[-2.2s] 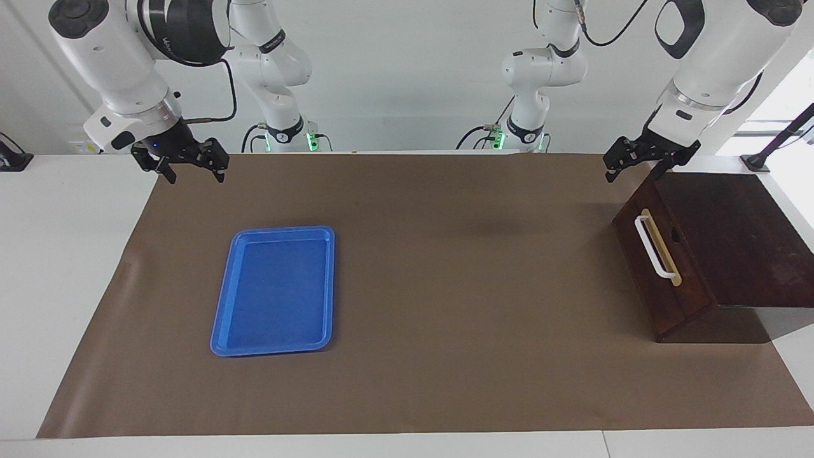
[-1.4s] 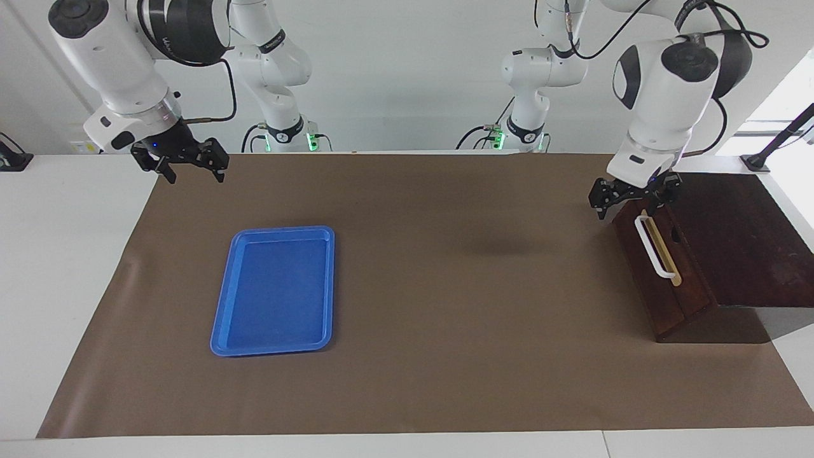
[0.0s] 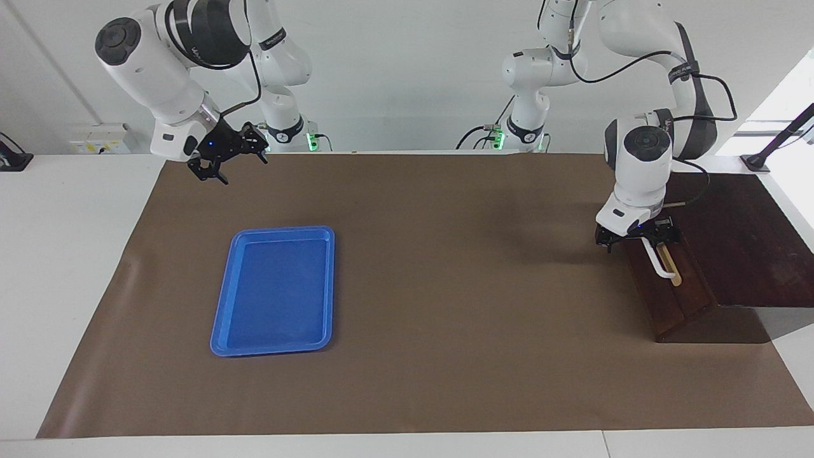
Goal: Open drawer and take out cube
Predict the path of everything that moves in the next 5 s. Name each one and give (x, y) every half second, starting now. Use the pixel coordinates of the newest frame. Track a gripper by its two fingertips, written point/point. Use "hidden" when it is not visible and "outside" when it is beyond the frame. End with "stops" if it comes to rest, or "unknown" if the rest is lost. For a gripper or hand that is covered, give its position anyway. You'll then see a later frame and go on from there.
yellow cube: hidden (669, 235) (631, 235) (627, 235) (627, 235) (627, 235) (627, 235) (627, 235) (635, 224) (598, 215) (504, 213)
wooden drawer with white handle: (702, 251) (685, 251) (646, 251) stops
robot's left gripper: (610, 251)/(651, 249) (569, 257)/(608, 252) (545, 256)/(582, 251) (543, 254)/(581, 249) (564, 238)/(602, 225) (652, 232)/(662, 203) (658, 240)/(648, 209) (645, 248)/(631, 218) (650, 243)/(640, 226) (637, 221)/(626, 202) (511, 223)/(504, 206)
robot's right gripper: (249, 188)/(281, 162) (315, 191)/(331, 158) (358, 201)/(359, 168) (389, 210)/(386, 179) (410, 209)/(405, 179) (423, 202)/(416, 175) (434, 198)/(426, 171) (434, 195)/(425, 167) (443, 208)/(435, 179) (445, 210)/(438, 180) (455, 202)/(445, 174)

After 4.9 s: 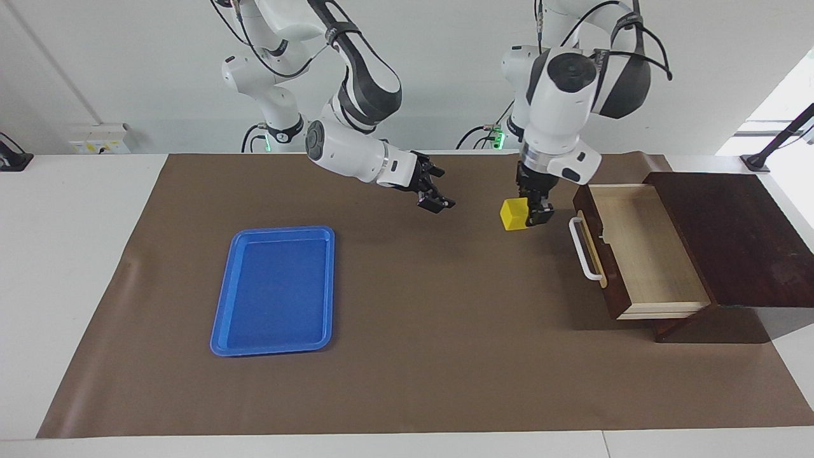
yellow cube: (515, 214) (479, 212) stops
robot's left gripper: (535, 225)/(527, 207) (492, 222)/(485, 206) (491, 222)/(483, 205) (491, 222)/(483, 205) (491, 223)/(484, 207) (491, 223)/(484, 207) (491, 223)/(484, 207) (490, 223)/(483, 206) (491, 222)/(484, 205) (498, 225)/(488, 204) (559, 247)/(544, 218)
robot's right gripper: (452, 205)/(442, 176) (460, 202)/(449, 175) (459, 214)/(447, 188) (459, 226)/(449, 198) (465, 229)/(459, 200) (470, 229)/(464, 199) (475, 226)/(469, 195) (478, 223)/(474, 199) stops

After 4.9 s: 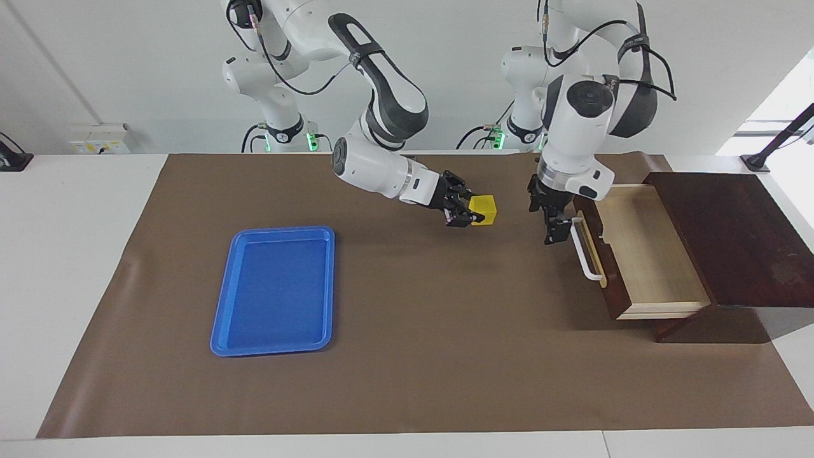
yellow cube: (482, 210) (454, 217) (397, 236) (316, 268) (295, 286) (298, 294) stops
wooden drawer with white handle: (642, 251) (649, 251) (670, 251) (702, 251) stops
robot's left gripper: (551, 243)/(536, 213) (603, 257)/(589, 228) (650, 255)/(635, 227) (670, 251)/(655, 222) (632, 210)/(644, 182) (606, 190)/(639, 176) (600, 183)/(638, 176) (599, 182)/(637, 176) (603, 177)/(642, 170) (606, 175)/(644, 169) (608, 176)/(648, 174)
robot's right gripper: (482, 219)/(478, 202) (454, 227)/(450, 208) (375, 255)/(375, 234) (312, 275)/(315, 256) (291, 297)/(295, 279) (293, 308)/(297, 290) (292, 309)/(296, 283) (294, 298)/(299, 264) (279, 254)/(294, 215) (260, 195)/(292, 162) (215, 169)/(259, 159)

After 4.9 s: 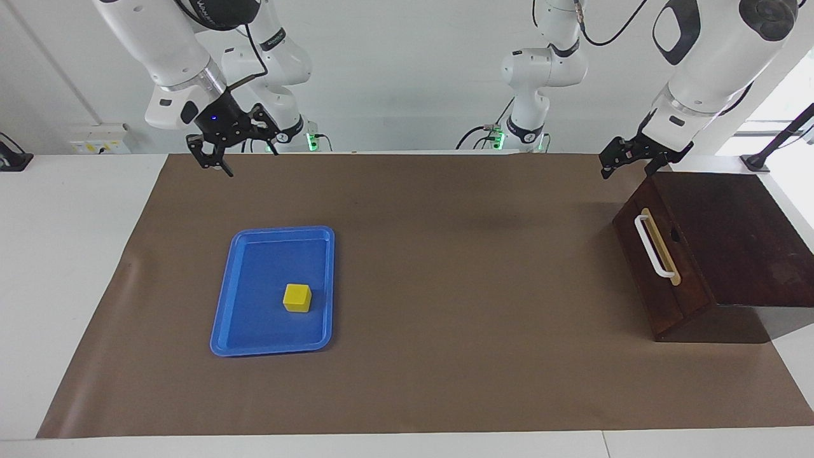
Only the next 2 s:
robot's right gripper: (230, 173)/(272, 155) (200, 172)/(244, 168) (186, 173)/(230, 170) (179, 172)/(225, 169) unknown

